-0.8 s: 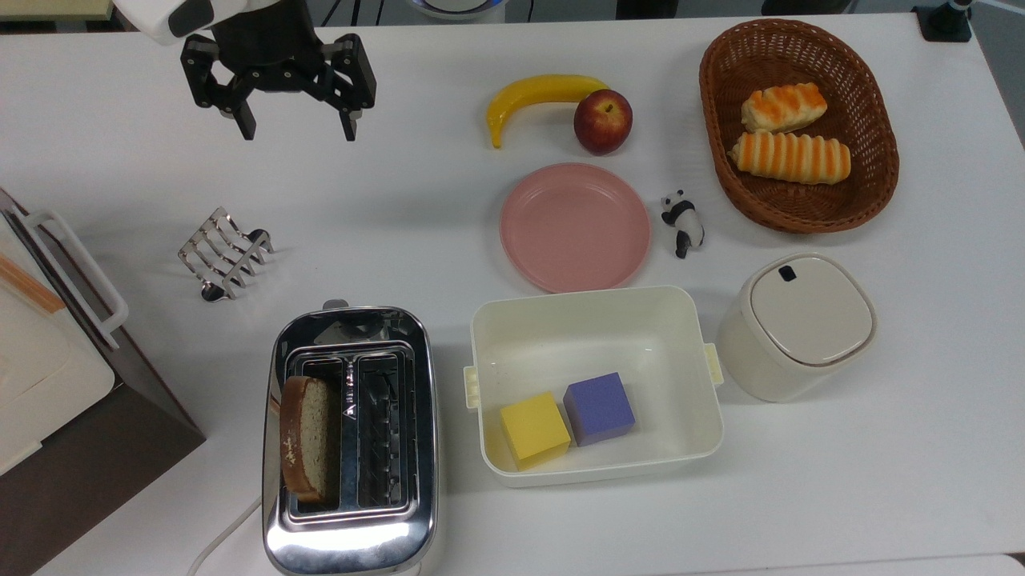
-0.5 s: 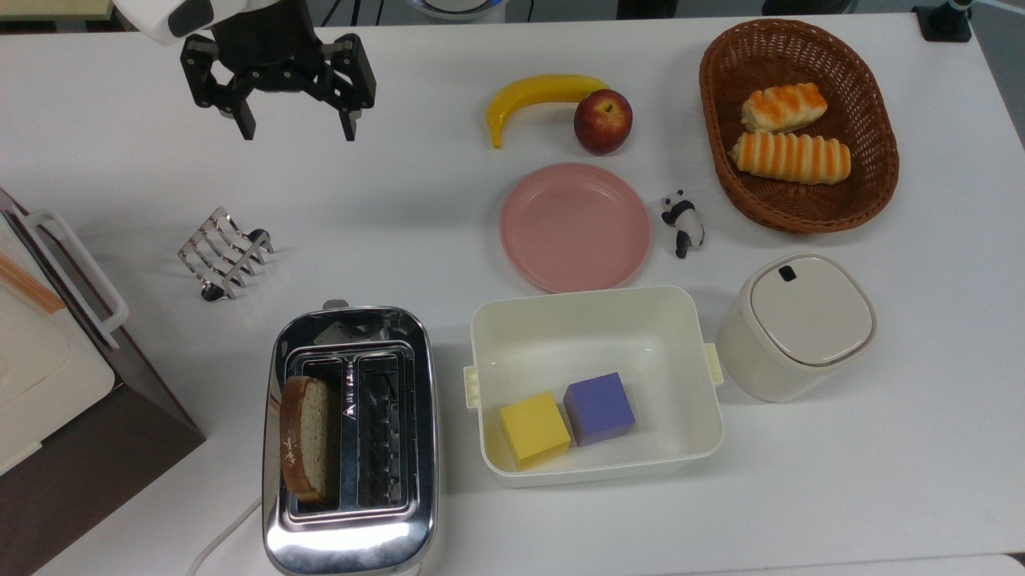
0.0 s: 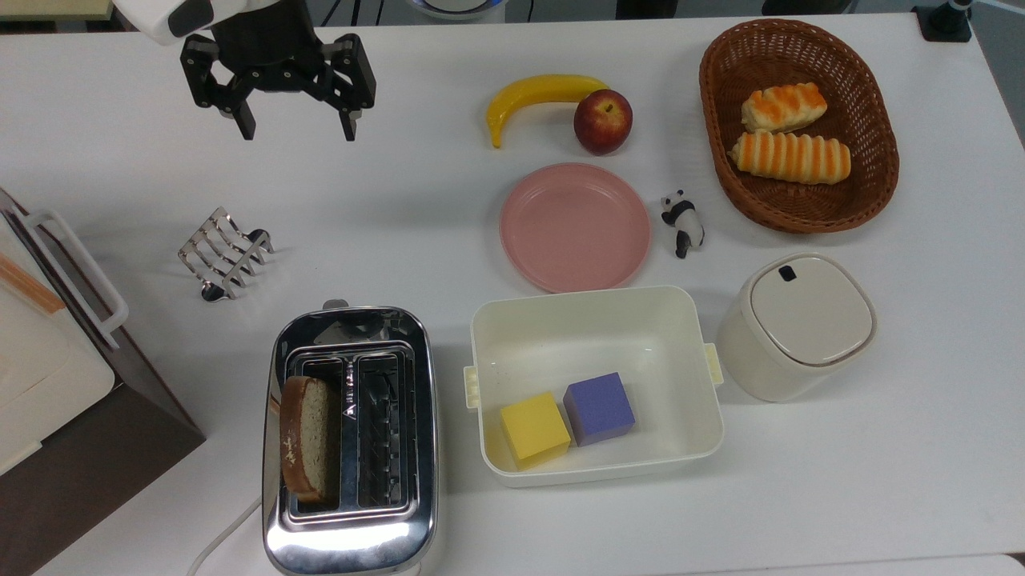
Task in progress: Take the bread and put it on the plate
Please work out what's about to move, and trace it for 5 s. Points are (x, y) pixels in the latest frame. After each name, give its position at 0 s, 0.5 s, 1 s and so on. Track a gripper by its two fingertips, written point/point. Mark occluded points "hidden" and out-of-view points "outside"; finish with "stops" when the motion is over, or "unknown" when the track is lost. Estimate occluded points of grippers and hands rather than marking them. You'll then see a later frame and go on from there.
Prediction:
gripper: (254, 133)/(346, 134) (254, 133)/(346, 134) (253, 133)/(345, 134) (253, 133)/(345, 134) (253, 134)/(346, 135) (250, 138)/(343, 140) (252, 197)/(346, 201) (248, 269)/(344, 277) (249, 336)/(343, 347) (263, 368)/(355, 379) (277, 388)/(337, 396)

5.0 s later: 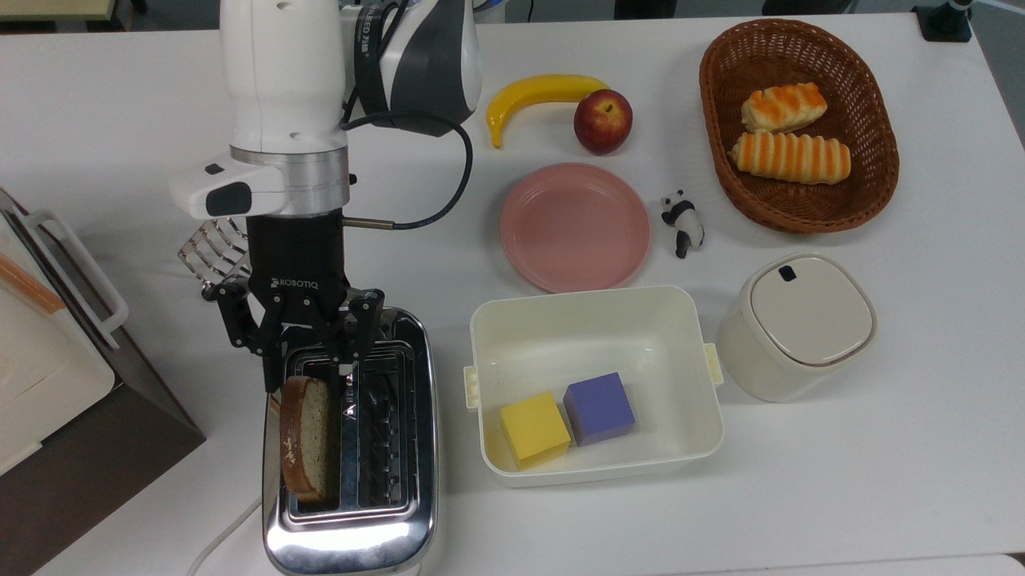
slice of brown bread: (311, 437) (312, 439) (308, 438) (290, 395) (306, 302) (441, 221) (517, 223) (526, 221) (530, 220) (549, 230) (572, 234)
gripper: (274, 387)/(339, 395) (297, 395)/(318, 398) (305, 396)/(320, 398) (269, 348)/(286, 350) (280, 231)/(298, 232) (412, 175)/(429, 175) (503, 185)/(519, 184) (508, 200)/(522, 198) (519, 188)/(534, 186) (537, 194)/(563, 189) (556, 192)/(590, 185)

